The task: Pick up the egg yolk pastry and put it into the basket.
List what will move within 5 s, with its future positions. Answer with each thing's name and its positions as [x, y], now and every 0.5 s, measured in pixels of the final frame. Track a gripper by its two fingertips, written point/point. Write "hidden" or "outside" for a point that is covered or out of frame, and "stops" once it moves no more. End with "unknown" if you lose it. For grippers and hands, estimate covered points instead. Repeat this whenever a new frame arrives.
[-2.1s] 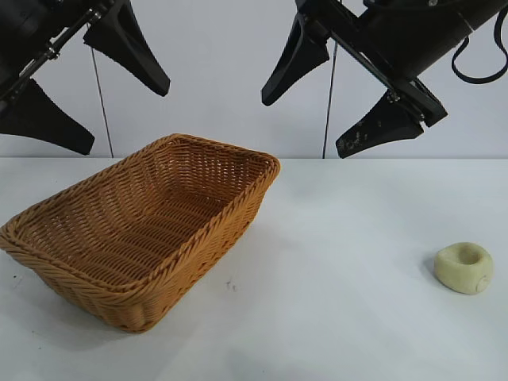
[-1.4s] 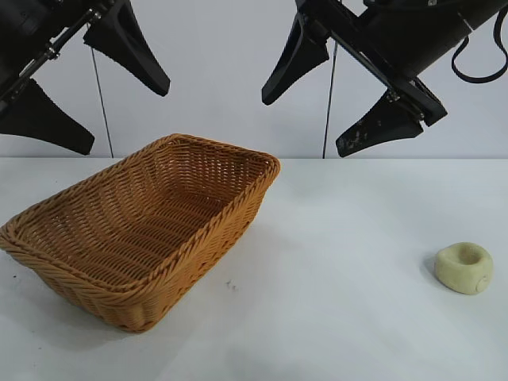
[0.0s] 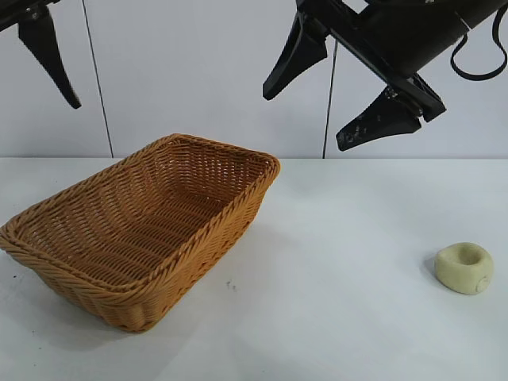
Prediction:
wicker basket: [144, 228] [144, 228] [144, 228] [144, 228] [144, 228] [144, 228] [151, 230] [167, 228] [175, 211] [194, 229] [212, 239]
robot's left gripper: outside/[64, 113] outside/[41, 119] outside/[56, 157] outside/[63, 213] [17, 286]/[79, 236] [49, 320]/[103, 271] [63, 312]/[88, 289] [70, 300]/[78, 293] [63, 236]/[71, 231] [84, 233]/[92, 230] [106, 241]/[113, 239]

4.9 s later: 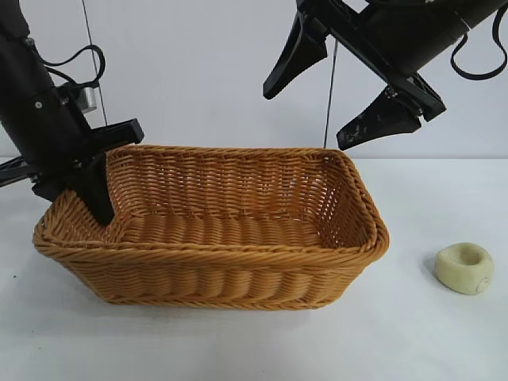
wicker basket: [213, 226] [212, 254] stops
robot's left gripper: [105, 228]/[112, 226] [107, 264]/[115, 262] [86, 277]/[136, 263] [56, 202]/[110, 196] [14, 125]/[68, 131] outside/[0, 126] outside outside stops
robot's right gripper: [287, 115]/[334, 146] [287, 116]/[334, 146] [287, 116]/[334, 146] [287, 116]/[334, 146] [287, 116]/[334, 146] [287, 115]/[334, 146] [287, 115]/[334, 146] [287, 115]/[334, 146] [286, 115]/[334, 146] [286, 114]/[334, 145] [294, 111]/[342, 137]

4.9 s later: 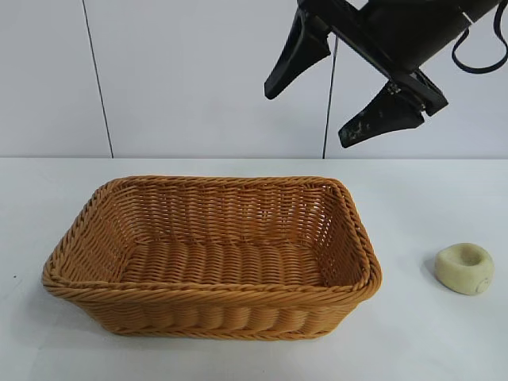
pale yellow egg yolk pastry: [464, 268] [464, 268] [464, 268] [464, 268] [464, 268] [469, 256] [482, 185] [446, 137] [304, 126] [221, 149] [209, 217]
robot's right gripper: [288, 114]/[336, 143] [419, 136]/[480, 133] [461, 161]/outside [446, 256]/[503, 256] [441, 279]/[494, 280] [464, 281]/[481, 281] [478, 197]/[494, 197] [455, 141]/[472, 143] [292, 133]/[308, 135] [204, 159]/[220, 160] [199, 221]/[214, 221]

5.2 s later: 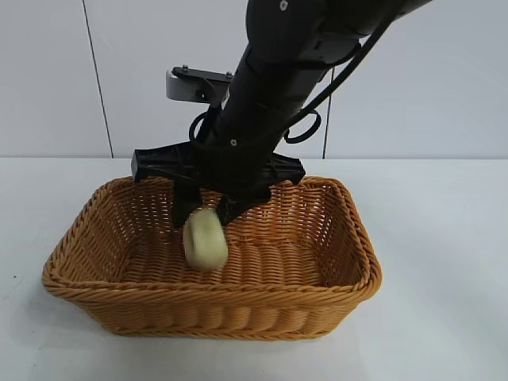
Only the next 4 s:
pale yellow egg yolk pastry: [205, 239] [202, 258] stops
robot's right gripper: [192, 223]/[222, 221] [218, 198]/[271, 186] [270, 141]/[322, 133] [415, 121]/[469, 114] [473, 124]/outside outside outside stops

